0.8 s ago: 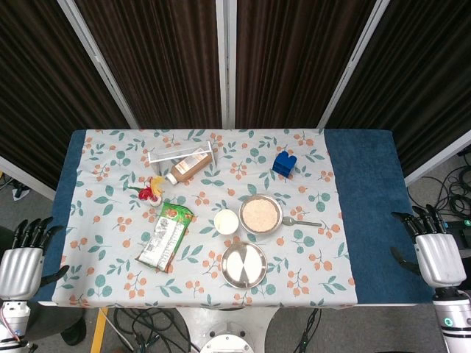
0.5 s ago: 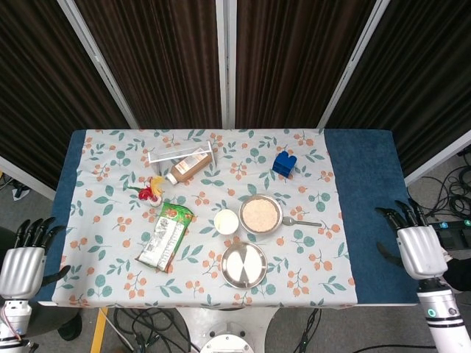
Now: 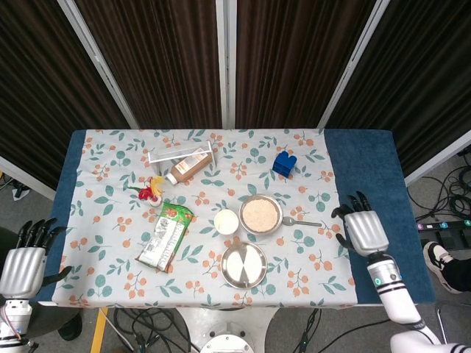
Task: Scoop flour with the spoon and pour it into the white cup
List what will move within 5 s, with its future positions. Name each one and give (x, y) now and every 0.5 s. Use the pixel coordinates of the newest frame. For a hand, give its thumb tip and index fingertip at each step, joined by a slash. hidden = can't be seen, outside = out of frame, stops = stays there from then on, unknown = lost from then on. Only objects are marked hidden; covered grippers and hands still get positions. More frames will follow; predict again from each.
metal spoon: (302, 223) (302, 223) (302, 223) (301, 222) (301, 222) (306, 218) (289, 213) (273, 211) (272, 209) (273, 207) (249, 211)
right robot hand: (336, 235)/(332, 216) (320, 228)/(316, 214) (311, 226)/(308, 216) (307, 226)/(305, 219) (306, 225)/(304, 219) (316, 221)/(313, 215) (295, 215)/(290, 209) (275, 212)/(269, 206) (275, 211)/(269, 204) (279, 208)/(273, 201) (256, 212)/(249, 205)

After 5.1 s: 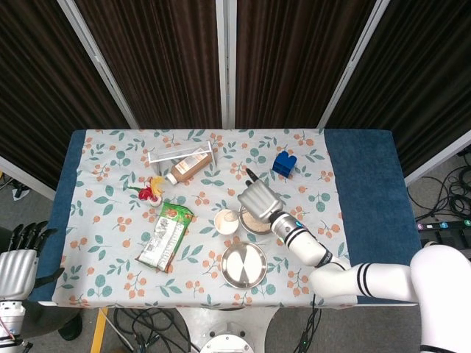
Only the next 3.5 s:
metal spoon: (243, 212) (238, 210) (233, 208) (232, 210) (242, 202) (247, 231) (249, 255) (248, 265)
right robot hand: (249, 213)/(243, 206) (244, 207)/(241, 199) (239, 204)/(236, 197) (238, 204)/(236, 199) (250, 199)/(248, 190) (256, 229)/(250, 218) (259, 254)/(250, 240) (259, 264)/(248, 249)

